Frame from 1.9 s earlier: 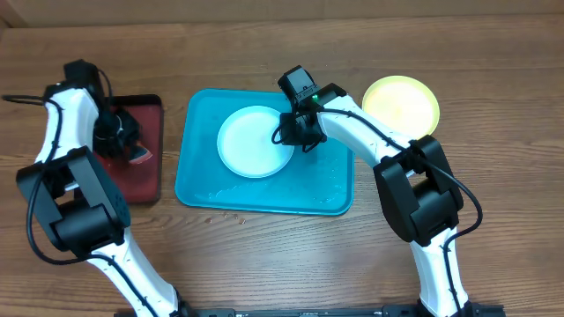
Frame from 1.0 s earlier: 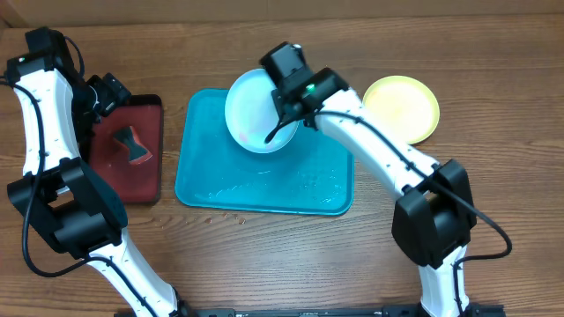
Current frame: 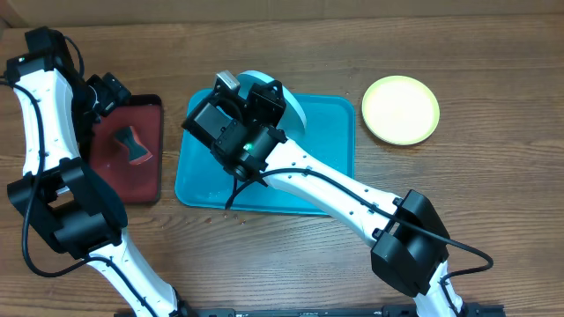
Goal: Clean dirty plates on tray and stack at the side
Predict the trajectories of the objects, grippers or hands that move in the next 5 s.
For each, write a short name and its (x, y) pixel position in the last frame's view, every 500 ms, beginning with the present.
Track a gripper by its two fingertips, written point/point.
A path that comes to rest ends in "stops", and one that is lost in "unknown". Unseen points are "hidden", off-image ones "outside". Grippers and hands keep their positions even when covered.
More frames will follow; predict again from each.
light blue plate: (271, 107) (327, 114) (380, 80) (407, 105) (401, 109) stops
robot's right gripper: (284, 88)/(284, 88) (332, 80)/(332, 80) (447, 93)/(447, 93) (442, 119)/(442, 119) (413, 107)/(433, 121) (388, 127)/(429, 138) (377, 141)/(421, 148) (379, 147)/(422, 154) (386, 176)/(427, 174) (383, 198)/(421, 189) (388, 188)/(427, 178)

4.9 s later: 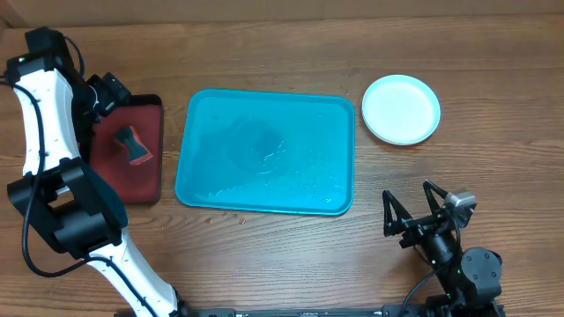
robot's left gripper: (97, 132)/(127, 102) (97, 132)/(127, 102) (97, 132)/(127, 102) (97, 132)/(127, 102) (97, 133)/(127, 102) (97, 140)/(129, 109) (121, 115)/(169, 105) (134, 160)/(183, 157) (159, 171)/(205, 176) (164, 176)/(211, 183) (163, 183)/(210, 188)
robot's right gripper: (386, 191)/(424, 181) (395, 181)/(435, 175) (410, 177)/(454, 176) stops

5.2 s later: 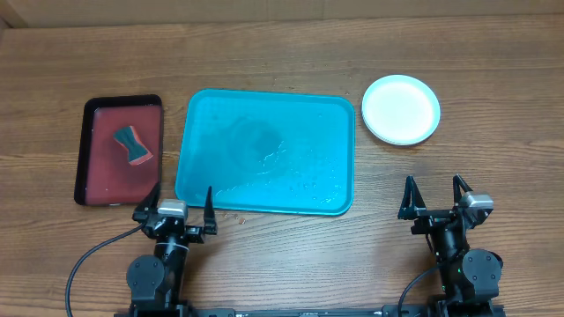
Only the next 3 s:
robot's left gripper: (159, 184)/(207, 187) (148, 189)/(195, 184) stops

